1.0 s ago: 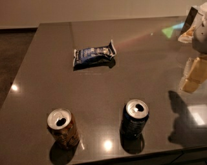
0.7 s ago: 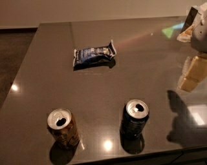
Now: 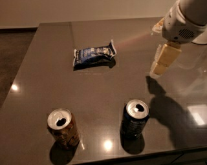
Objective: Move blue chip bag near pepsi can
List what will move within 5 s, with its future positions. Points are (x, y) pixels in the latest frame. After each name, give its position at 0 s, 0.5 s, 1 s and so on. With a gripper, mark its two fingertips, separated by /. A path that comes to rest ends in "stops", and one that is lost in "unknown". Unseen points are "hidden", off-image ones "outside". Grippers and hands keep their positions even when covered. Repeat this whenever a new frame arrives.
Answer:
blue chip bag: (95, 55) (95, 55) (95, 55) (95, 55) (95, 55) (94, 55) (95, 55) (98, 55) (107, 57) (114, 63) (116, 73)
robot gripper: (153, 77)/(153, 30) (134, 68)/(133, 27) (119, 63)/(117, 28) (110, 64)/(107, 33) (106, 65)/(103, 37) (104, 63)/(103, 44) (106, 59)/(105, 50) (110, 57)/(109, 52) (118, 56)/(117, 52) (128, 62)/(126, 57) (131, 72)/(130, 67)

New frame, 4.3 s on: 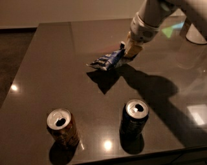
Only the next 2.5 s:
blue chip bag: (113, 60) (115, 70) (117, 80) (118, 89) (118, 94) (117, 98)
robot gripper: (126, 58)/(125, 54) (130, 68)/(128, 64) (133, 79)/(132, 73) (137, 89)/(133, 78) (141, 99)/(132, 73) (143, 106)/(131, 70)

